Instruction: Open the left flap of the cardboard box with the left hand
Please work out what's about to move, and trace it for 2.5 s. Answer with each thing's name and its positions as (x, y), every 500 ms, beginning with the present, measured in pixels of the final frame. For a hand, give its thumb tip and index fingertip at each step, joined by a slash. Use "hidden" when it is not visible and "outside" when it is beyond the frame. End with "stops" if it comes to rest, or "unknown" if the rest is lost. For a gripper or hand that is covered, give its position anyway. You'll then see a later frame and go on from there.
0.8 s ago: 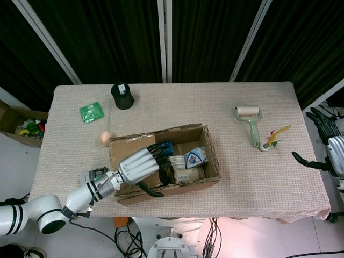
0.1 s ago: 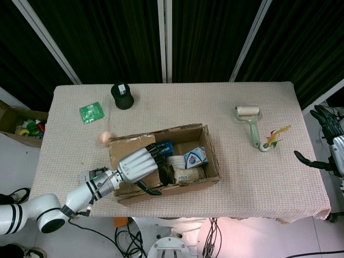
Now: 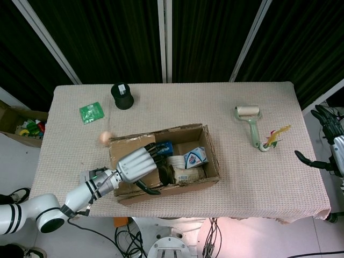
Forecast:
cardboard box: (164, 163) (161, 164) (159, 164) (157, 165) stops
left robot hand: (160, 193)/(164, 160) (154, 195)/(154, 160) (145, 196)/(144, 160) (117, 188)/(105, 162) (83, 181)/(68, 164) (51, 170)/(36, 134)
right robot hand: (295, 151)/(311, 111) (294, 150)/(310, 111) (291, 149)/(307, 110) (286, 150)/(301, 110) (285, 150)/(298, 111) (292, 156)/(300, 121)

